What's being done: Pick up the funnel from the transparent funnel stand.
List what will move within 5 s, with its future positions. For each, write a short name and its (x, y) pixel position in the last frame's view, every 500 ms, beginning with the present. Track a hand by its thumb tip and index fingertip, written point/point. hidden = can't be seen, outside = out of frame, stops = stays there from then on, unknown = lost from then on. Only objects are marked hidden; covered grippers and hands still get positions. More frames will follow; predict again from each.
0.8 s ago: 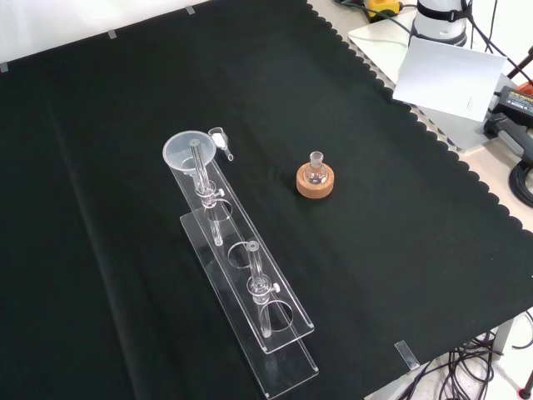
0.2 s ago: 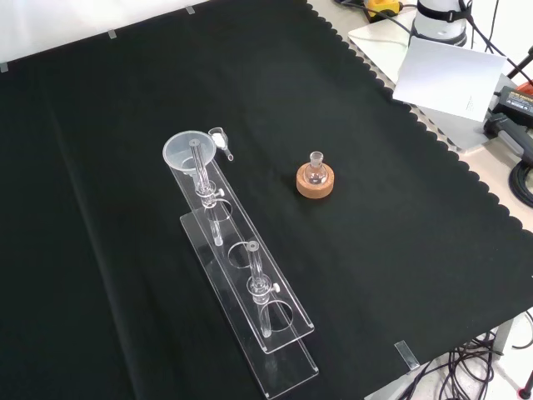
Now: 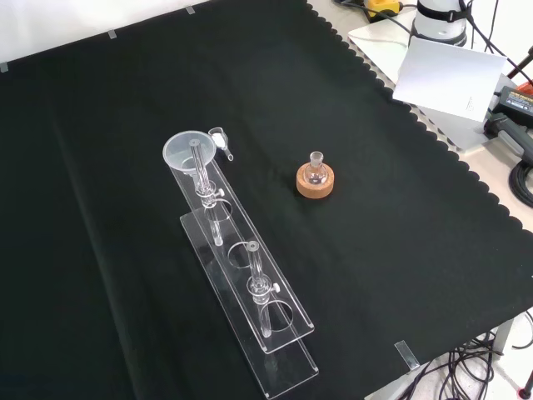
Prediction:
five-fingered robot hand: outside outside (276, 17)/(177, 0) (260, 44)/(157, 34) (243, 77)/(144, 76) (231, 114)/(136, 125) (228, 142)/(137, 158) (227, 155)/(137, 171) (225, 153)/(136, 168) (231, 155)/(146, 173) (233, 159)/(149, 178)

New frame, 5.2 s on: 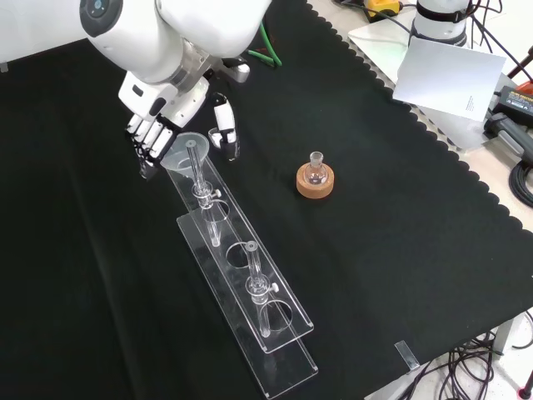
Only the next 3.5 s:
translucent plastic funnel: (185, 157) (185, 157) (184, 156) (183, 156) (188, 155) (189, 149) (191, 129) (194, 99)
five-fingered robot hand: (232, 159)/(147, 177) (221, 154)/(143, 168) (214, 155)/(138, 167) (213, 160)/(141, 173) (218, 162)/(153, 172) (218, 157)/(155, 164) (220, 137)/(155, 140) (223, 109)/(156, 105)

